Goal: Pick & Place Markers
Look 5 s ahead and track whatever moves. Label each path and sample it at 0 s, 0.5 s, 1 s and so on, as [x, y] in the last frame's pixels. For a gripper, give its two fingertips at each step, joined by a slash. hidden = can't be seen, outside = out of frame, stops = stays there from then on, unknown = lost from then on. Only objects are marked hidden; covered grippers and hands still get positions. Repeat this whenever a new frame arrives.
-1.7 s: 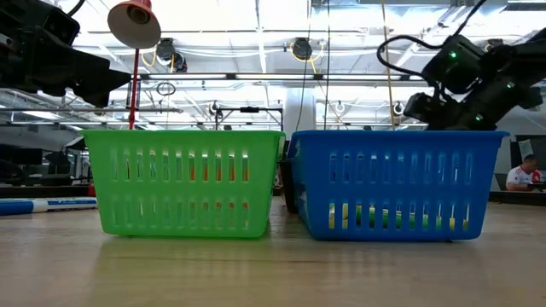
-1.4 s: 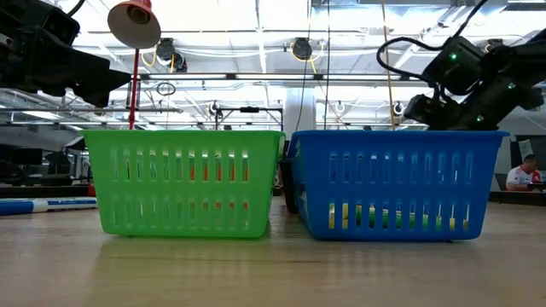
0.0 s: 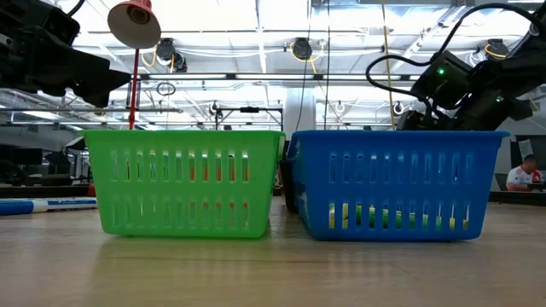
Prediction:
robot's right gripper: [401, 199]/[400, 198] [391, 182]/[390, 181] [385, 169]/[384, 168] [361, 126]/[360, 126] [346, 97]/[345, 98] [334, 144]/[333, 143] [335, 144]/[331, 143] [341, 121]/[340, 120] [371, 138]/[377, 135] [382, 168]/[391, 167] [389, 191]/[397, 189]

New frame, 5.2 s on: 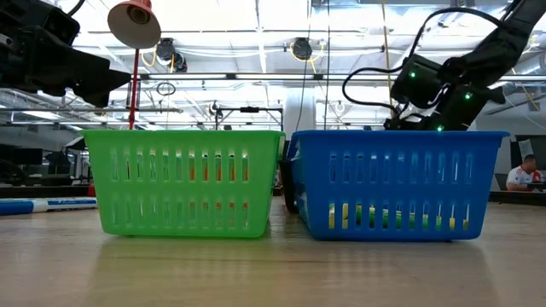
marker with pink cap: hidden hidden hidden hidden hidden hidden [357, 108] [341, 115] [337, 122] [335, 125] [335, 130]
robot's right gripper: [392, 192]/[400, 189] [410, 195]/[417, 190] [419, 200]/[423, 195] [416, 196]/[416, 196] [404, 185]/[405, 184] [374, 153]/[374, 153] [354, 105]/[352, 107] [332, 114]/[331, 115] [329, 121]/[327, 122] stops

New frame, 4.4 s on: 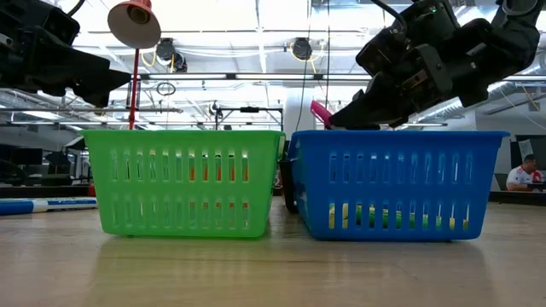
marker with pink cap: [335, 125] [335, 129] [335, 133] [334, 136] hidden hidden hidden hidden hidden hidden hidden
robot's right gripper: [329, 120]/[327, 122] [329, 120]/[326, 122] [327, 120]/[324, 123] [328, 122]/[325, 124] [327, 123]/[324, 125] [353, 161]/[353, 158] [353, 198]/[352, 193] [356, 203]/[355, 200] [355, 201]/[355, 200] [349, 176]/[349, 175] [345, 132]/[345, 132]

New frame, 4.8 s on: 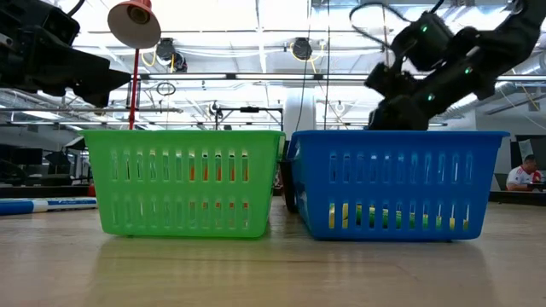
marker with pink cap: hidden [330, 119] [326, 121] [324, 127] [322, 134] [321, 136] [321, 136] hidden hidden hidden hidden
robot's right gripper: [347, 148]/[347, 148] [343, 118]/[342, 118] [339, 129]/[338, 129] [335, 139]/[335, 139] [335, 139]/[335, 139] [336, 139]/[335, 139] [335, 139]/[335, 139] [335, 137]/[334, 137] [345, 141]/[346, 139] [361, 174]/[362, 172] [362, 193]/[363, 190]

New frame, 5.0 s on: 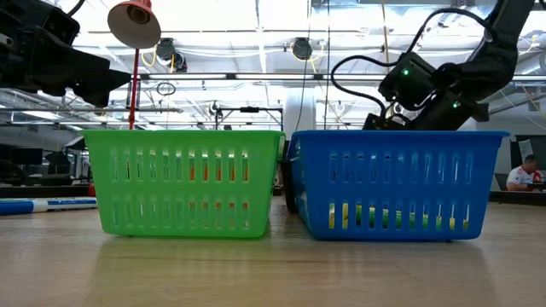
robot's right gripper: [362, 193]/[363, 190] [361, 200]/[362, 197] [362, 200]/[362, 199] [359, 196]/[360, 195] [361, 170]/[361, 170] [352, 134]/[351, 135] [344, 119]/[342, 120] [331, 150]/[330, 151] stops

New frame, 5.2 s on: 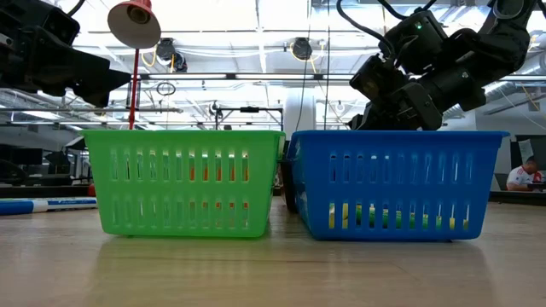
robot's right gripper: [332, 153]/[330, 153] [332, 153]/[330, 153] [331, 151]/[330, 152] [331, 151]/[330, 152] [332, 151]/[329, 152] [329, 136]/[327, 137] [368, 168]/[371, 166] [380, 187]/[382, 184] [381, 198]/[382, 195] [382, 198]/[382, 198] [385, 202]/[383, 200]

